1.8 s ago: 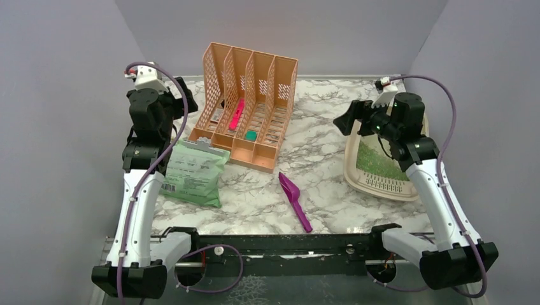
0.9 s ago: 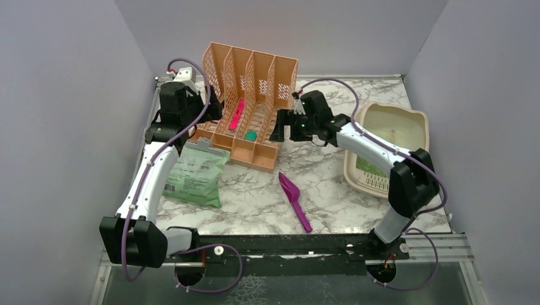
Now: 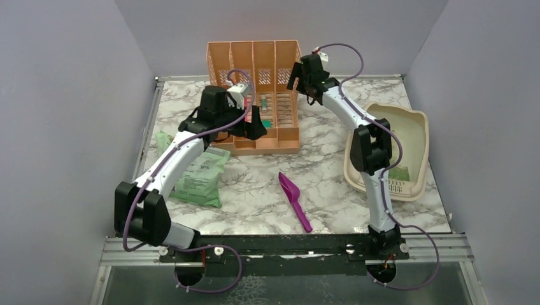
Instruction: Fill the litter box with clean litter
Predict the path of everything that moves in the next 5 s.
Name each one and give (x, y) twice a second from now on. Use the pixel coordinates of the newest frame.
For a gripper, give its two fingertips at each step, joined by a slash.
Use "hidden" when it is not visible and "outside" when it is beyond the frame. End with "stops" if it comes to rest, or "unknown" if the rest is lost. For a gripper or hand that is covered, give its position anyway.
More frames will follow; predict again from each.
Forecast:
orange desk organizer: (254, 97) (254, 97) (254, 91) (254, 85) (253, 81) stops
purple scoop: (294, 201) (294, 201) (294, 201) (294, 201) (294, 201) (294, 201) (294, 201) (294, 201) (310, 191) (314, 186) (322, 185)
robot's left gripper: (246, 125)/(265, 131) (263, 140)/(282, 148) (260, 155)/(279, 161) (261, 140)/(280, 145) (246, 134)/(264, 140) (246, 133)/(264, 138) (238, 131)/(261, 134) (208, 136)/(234, 133) (204, 143)/(230, 140) (184, 146)/(209, 138) (171, 148)/(196, 135)
robot's right gripper: (292, 85)/(311, 91) (304, 103)/(326, 106) (313, 132)/(334, 135) (314, 136)/(335, 139) (320, 136)/(342, 138) (317, 137)/(339, 138) (300, 179)/(318, 177) (293, 215)/(312, 208) (304, 186)/(325, 184) (293, 165)/(316, 160) (233, 146)/(245, 135)

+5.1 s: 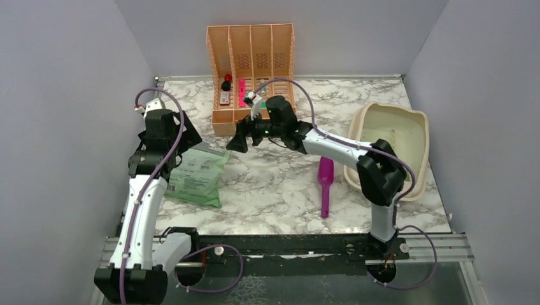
green litter bag: (190, 171) (193, 172) (195, 173) (229, 176) (247, 174) (250, 176) stops
grey bag clip: (205, 145) (207, 147) (210, 149) (240, 152) (257, 149) (261, 151) stops
robot's left gripper: (170, 147)/(194, 134) (170, 148)/(195, 135) (169, 148)/(195, 136) (176, 147)/(200, 136) (198, 132)/(221, 129) (218, 119)/(235, 134) (236, 121)/(244, 144) (248, 127)/(251, 149) (234, 132)/(237, 154) (240, 141)/(241, 152) (239, 149)/(240, 153)
robot's right gripper: (226, 148)/(238, 137) (210, 164)/(214, 158) (218, 162)/(219, 162) (255, 166)/(255, 165) (272, 162)/(273, 161) (275, 165)/(275, 164) (275, 166)/(276, 164) (276, 166)/(276, 165) (276, 166)/(276, 165) (271, 162)/(274, 152) (264, 159)/(267, 146)

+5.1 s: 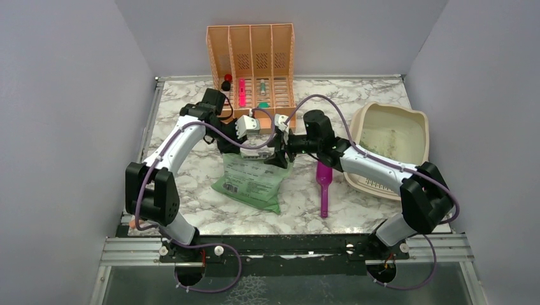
grey bag clip: (259, 153) (261, 150) (262, 149) (262, 147) (283, 132) (312, 180) (300, 198) (301, 202) stops
robot's left gripper: (239, 148)/(240, 152) (226, 131)/(234, 144) (211, 130)/(233, 145) (210, 136)/(232, 147) (207, 141)/(230, 150) (201, 140)/(225, 147) stops
robot's right gripper: (264, 161)/(266, 147) (263, 161)/(265, 147) (264, 156)/(266, 147) (266, 149)/(266, 147) (286, 126)/(287, 124) (316, 172)/(317, 172) (303, 190)/(304, 191) (298, 196)/(305, 198) (316, 143)/(341, 145) (343, 130)/(366, 137) (331, 137)/(352, 144)

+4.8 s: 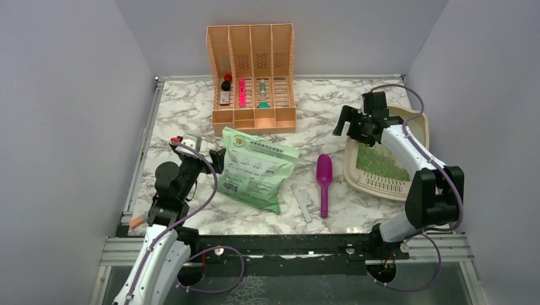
beige litter box: (387, 152) (381, 151) (374, 149) (365, 147) stops
robot's left gripper: (200, 141)/(225, 148) (200, 141)/(225, 148) (199, 141)/(225, 148) (200, 141)/(225, 148) (200, 141)/(225, 148) (202, 142)/(226, 147) (201, 141)/(226, 147) (201, 141)/(226, 147) (204, 140)/(228, 144) (211, 122)/(234, 126) (238, 117)/(245, 140)
robot's right gripper: (335, 133)/(356, 140) (327, 142)/(346, 147) (319, 143)/(335, 147) (311, 148)/(326, 150) (325, 133)/(347, 134) (297, 141)/(312, 142) (283, 156)/(298, 162) (271, 140)/(279, 144) (271, 143)/(274, 143) (268, 154)/(268, 153) (270, 155)/(270, 155)

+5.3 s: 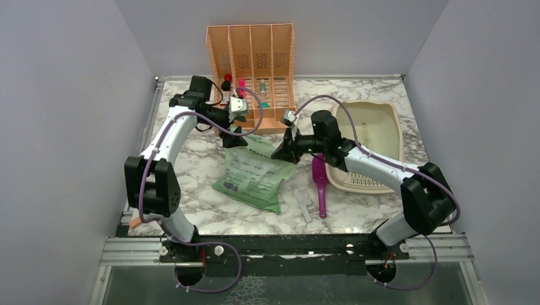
green litter bag: (254, 174) (254, 175) (253, 177) (250, 186) (246, 190) (245, 191) (245, 190) (247, 181) (249, 172) (247, 170) (247, 163)
robot's left gripper: (247, 122)/(248, 144) (254, 129)/(254, 147) (254, 147)/(254, 148) (238, 168)/(238, 168) (236, 172)/(236, 172) (235, 175)/(235, 175) (235, 175)/(235, 175) (237, 160)/(237, 161) (238, 154)/(243, 169) (239, 164)/(239, 165) (237, 154)/(237, 155)
robot's right gripper: (271, 156)/(271, 156) (271, 154)/(271, 154) (274, 156)/(274, 155) (277, 157)/(279, 153) (274, 165)/(278, 159) (276, 159)/(284, 150) (272, 168)/(279, 161) (276, 149)/(276, 149) (279, 157)/(279, 157) (277, 150)/(277, 150) (297, 144)/(315, 140)

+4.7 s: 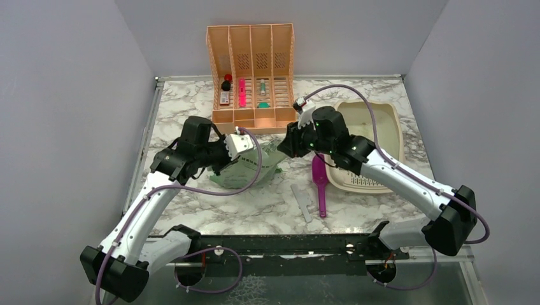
green litter bag: (247, 167) (248, 161) (248, 155) (247, 148) (245, 141) stops
purple scoop: (321, 185) (321, 185) (321, 185) (320, 185) (320, 185) (315, 177) (300, 167) (283, 163) (280, 166) (275, 159) (267, 148)
robot's left gripper: (237, 159)/(238, 160) (237, 147)/(237, 147) (235, 144)/(237, 146) (228, 138)/(239, 153) (219, 132)/(238, 149) (206, 127)/(233, 136) (216, 120)/(242, 127) (244, 126)/(262, 138) (253, 148)/(263, 155) (258, 152)/(258, 152) (247, 141)/(248, 141)
robot's right gripper: (278, 147)/(284, 144) (307, 166)/(325, 164) (315, 197)/(331, 197) (315, 196)/(330, 196) (314, 199)/(326, 197) (316, 196)/(322, 195) (299, 182)/(304, 179) (294, 177)/(297, 171) (293, 180)/(295, 173) (289, 180)/(299, 160) (307, 127)/(329, 118)

